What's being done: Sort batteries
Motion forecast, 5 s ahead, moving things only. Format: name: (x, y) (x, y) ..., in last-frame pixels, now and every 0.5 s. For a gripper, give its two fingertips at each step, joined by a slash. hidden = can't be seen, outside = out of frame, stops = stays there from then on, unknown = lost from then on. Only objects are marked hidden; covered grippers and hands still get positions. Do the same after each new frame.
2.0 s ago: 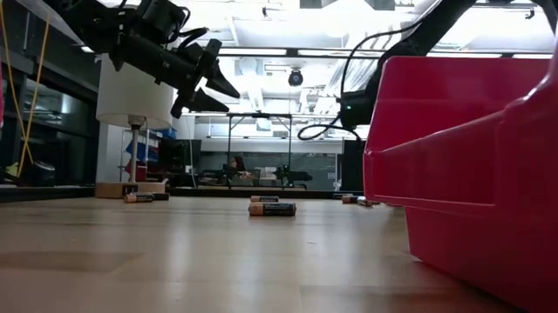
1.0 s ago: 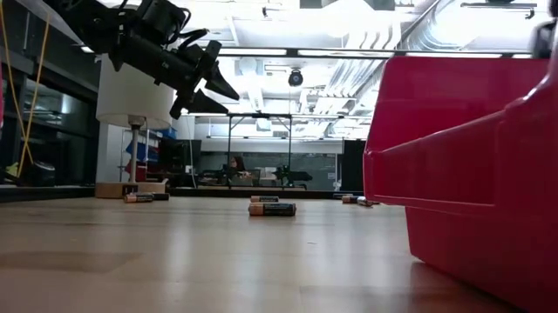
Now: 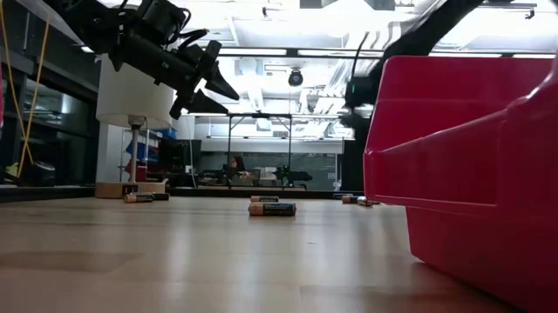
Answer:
black and copper battery: (264, 199) (264, 199) (264, 199) (264, 199) (264, 199) (240, 199) (239, 199) (238, 199) (229, 182) (203, 107) (241, 71)
robot's left gripper: (229, 111)/(239, 99) (236, 153)/(246, 148) (259, 170)/(268, 170) (281, 154)/(284, 152) (266, 184)/(272, 187) (261, 204)/(263, 205) (252, 182)/(252, 182) (240, 195)/(239, 199) (235, 201)/(235, 201) (162, 109)/(162, 107) outside
robot's right gripper: (362, 170)/(380, 178) (364, 169)/(382, 176) (363, 133)/(380, 142) (364, 132)/(380, 141) (364, 132)/(380, 141) (363, 131)/(379, 141) (361, 130)/(377, 140) (357, 129)/(374, 139) (355, 128)/(372, 138) stops

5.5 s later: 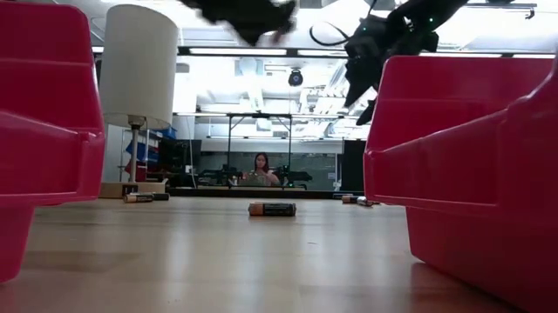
black and copper battery: (280, 34) (391, 27) hidden hidden hidden hidden hidden hidden hidden hidden hidden
black and copper battery: hidden hidden hidden (24, 208) (61, 205) (70, 204) (153, 100) (202, 37) hidden hidden hidden
robot's left gripper: (285, 20)/(283, 17) outside outside (256, 126)/(237, 103) (82, 204)/(64, 203) (74, 221)/(64, 223) (141, 137)/(140, 135) (333, 27)/(333, 24) outside outside (227, 160)/(237, 156)
robot's right gripper: (346, 108)/(357, 125) (342, 107)/(353, 124) (339, 107)/(350, 123) (339, 107)/(350, 123) (336, 105)/(348, 122) stops

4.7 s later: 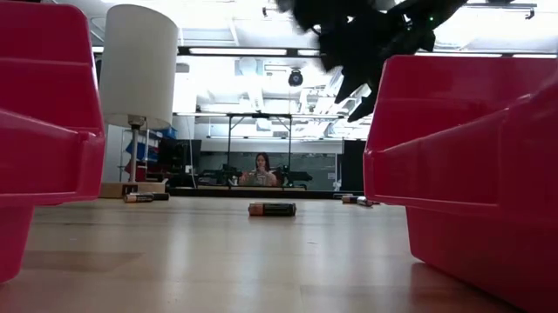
black and copper battery: (139, 198) (139, 198) (185, 162) (236, 123) (279, 90) hidden hidden hidden hidden hidden hidden
robot's left gripper: (392, 58)/(394, 23) (154, 182)/(167, 181) (129, 184)/(141, 187) (141, 207)/(143, 207) (297, 92)/(299, 90) outside outside (303, 125)/(299, 107) (276, 175)/(273, 174) (270, 209)/(266, 214) (267, 201)/(268, 200)
robot's right gripper: (336, 105)/(347, 121) (339, 102)/(348, 118) (334, 98)/(342, 114) (332, 98)/(341, 114) (330, 76)/(338, 96) (330, 45)/(337, 66) (331, 46)/(338, 66) (331, 47)/(338, 66) (332, 49)/(339, 68) stops

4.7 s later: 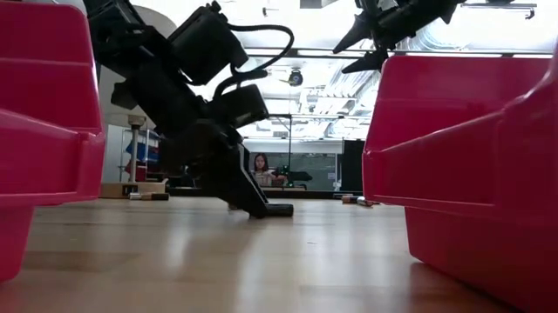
silver and black battery: (365, 202) (365, 202) (365, 202) (365, 202) (365, 202) (365, 202) (365, 202) (368, 203) (371, 205) (378, 206) (389, 207)
silver and black battery: (373, 201) (373, 201) (373, 201) (373, 201) (373, 201) (373, 201) (375, 201) (372, 182) (330, 117) (272, 49) hidden
robot's left gripper: (267, 215)/(265, 218) (312, 71)/(313, 68) outside outside (255, 69)/(257, 46) (233, 81)/(238, 60) (229, 88)/(236, 69) (227, 79)/(233, 60) (213, 39)/(215, 20) stops
robot's right gripper: (333, 53)/(341, 71) (333, 53)/(341, 72) (333, 54)/(341, 72) (333, 54)/(342, 73) (380, 107)/(396, 117) (392, 175)/(394, 178) (377, 196)/(374, 193) (378, 209)/(377, 208) (349, 122)/(350, 123) (269, 39)/(268, 46) outside

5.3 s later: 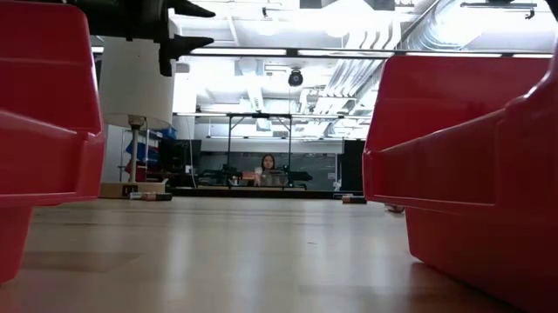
silver and black battery: (394, 207) (394, 207) (394, 207) (387, 207) (310, 142) (187, 32) hidden hidden hidden hidden hidden
robot's left gripper: (214, 39)/(216, 17) (214, 42)/(215, 20) (214, 42)/(215, 20) (214, 42)/(215, 19) (212, 43)/(215, 22) (211, 46)/(214, 25) (207, 52)/(212, 32) (206, 56)/(211, 36) (213, 49)/(216, 27) (215, 51)/(217, 29) (213, 54)/(216, 33)
robot's right gripper: outside (278, 100)/(271, 111) (372, 178)/(398, 183) (371, 214)/(399, 212) (314, 185)/(318, 186) (184, 18)/(186, 25) outside outside (270, 124)/(272, 135) (346, 181)/(355, 181) (350, 191)/(355, 188)

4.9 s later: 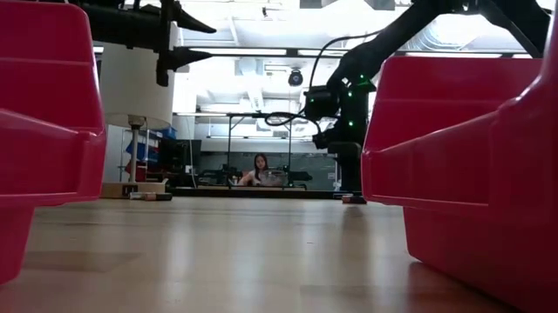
black and copper battery: (354, 200) (354, 200) (354, 200) (353, 200) (357, 189) (417, 110) (507, 15) (526, 13) hidden hidden hidden
robot's left gripper: (213, 54)/(216, 33) (213, 54)/(216, 33) (213, 54)/(216, 33) (213, 54)/(216, 33) (213, 54)/(216, 33) (213, 55)/(216, 33) (212, 60)/(216, 40) (212, 60)/(216, 40) (207, 69)/(212, 50) (203, 94)/(211, 78) (203, 99)/(211, 83)
robot's right gripper: (350, 191)/(355, 188) (351, 184)/(355, 182) (353, 194)/(361, 191) (349, 205)/(357, 203) (356, 210)/(358, 210) (397, 139)/(396, 141) outside outside outside outside outside

